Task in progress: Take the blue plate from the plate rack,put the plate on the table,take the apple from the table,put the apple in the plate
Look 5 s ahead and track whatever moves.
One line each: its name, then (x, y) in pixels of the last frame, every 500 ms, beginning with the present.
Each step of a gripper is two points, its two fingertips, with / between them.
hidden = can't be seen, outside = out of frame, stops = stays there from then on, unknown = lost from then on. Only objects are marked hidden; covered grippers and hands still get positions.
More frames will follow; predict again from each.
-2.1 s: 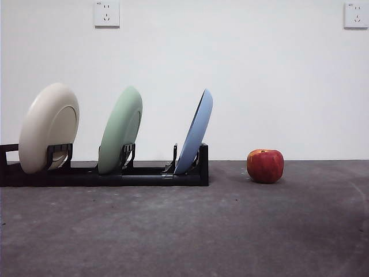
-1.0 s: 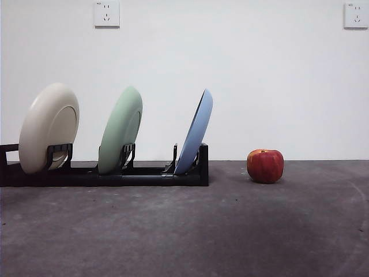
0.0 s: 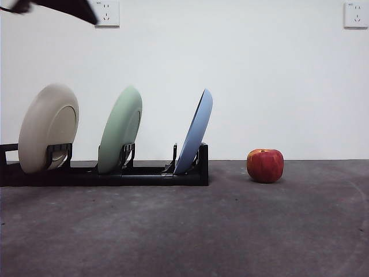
blue plate: (194, 132) (194, 132) (194, 132) (194, 132) (195, 122) (196, 66) (167, 26) (142, 56) (142, 159) (144, 207) (142, 217)
left gripper: (96, 24)/(98, 22) (188, 52)/(190, 50) (202, 96)/(215, 88) (200, 107)/(219, 99) (206, 91)/(212, 92) (208, 35)/(213, 36) outside outside (153, 171)/(155, 179) (148, 219)/(150, 232) (177, 163)/(184, 165)

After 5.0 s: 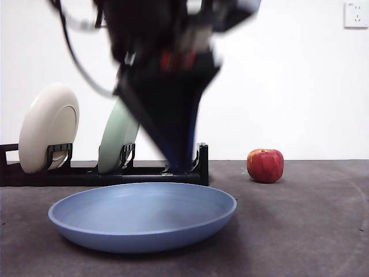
red apple: (265, 166) (265, 166) (265, 166) (266, 166) (263, 158) (208, 128) (123, 176) (123, 192) (118, 193) stops
left gripper: (178, 170)/(184, 172) (167, 12)/(175, 9) outside outside outside outside outside outside outside outside outside
right gripper: outside (290, 58)/(342, 82) (252, 120)/(297, 129) (242, 170)/(285, 174) (242, 166)/(279, 167) (183, 139)/(226, 137) (87, 193)/(150, 186) (86, 209)/(150, 202) (93, 112)/(164, 127) outside outside

